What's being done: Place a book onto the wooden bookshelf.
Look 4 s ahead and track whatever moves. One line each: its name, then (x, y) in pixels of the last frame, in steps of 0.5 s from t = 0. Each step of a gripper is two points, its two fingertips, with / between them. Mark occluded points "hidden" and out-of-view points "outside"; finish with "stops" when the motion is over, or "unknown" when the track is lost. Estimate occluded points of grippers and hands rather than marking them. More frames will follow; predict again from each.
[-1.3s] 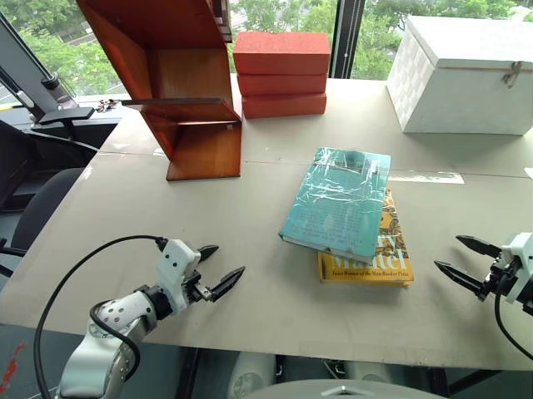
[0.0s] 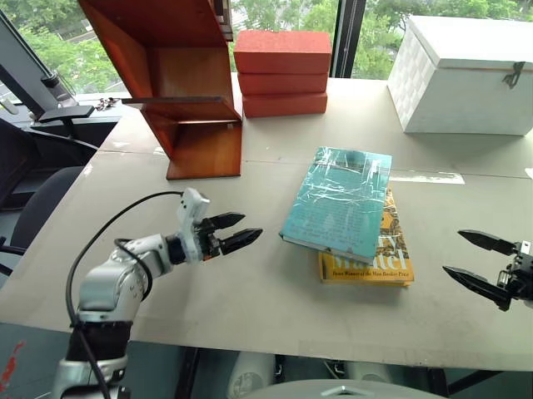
teal book: (339, 203) (342, 203) (346, 196) (365, 85) (285, 45) (202, 72) (196, 76) (190, 80) (191, 84)
left gripper: (246, 215)/(263, 230) (295, 207)/(305, 203) (311, 209)/(318, 202) (306, 140)/(311, 134) (252, 63)/(253, 47) (183, 83)/(183, 67) (182, 98)/(197, 105) (181, 113)/(210, 143) (195, 140)/(228, 180)
right gripper: (457, 232)/(442, 267) (450, 222)/(435, 262) (452, 213)/(435, 253) (455, 162)/(440, 196) (421, 111)/(414, 139) (416, 110)/(406, 136) (426, 128)/(415, 151) (435, 146)/(424, 166) (442, 169)/(426, 190)

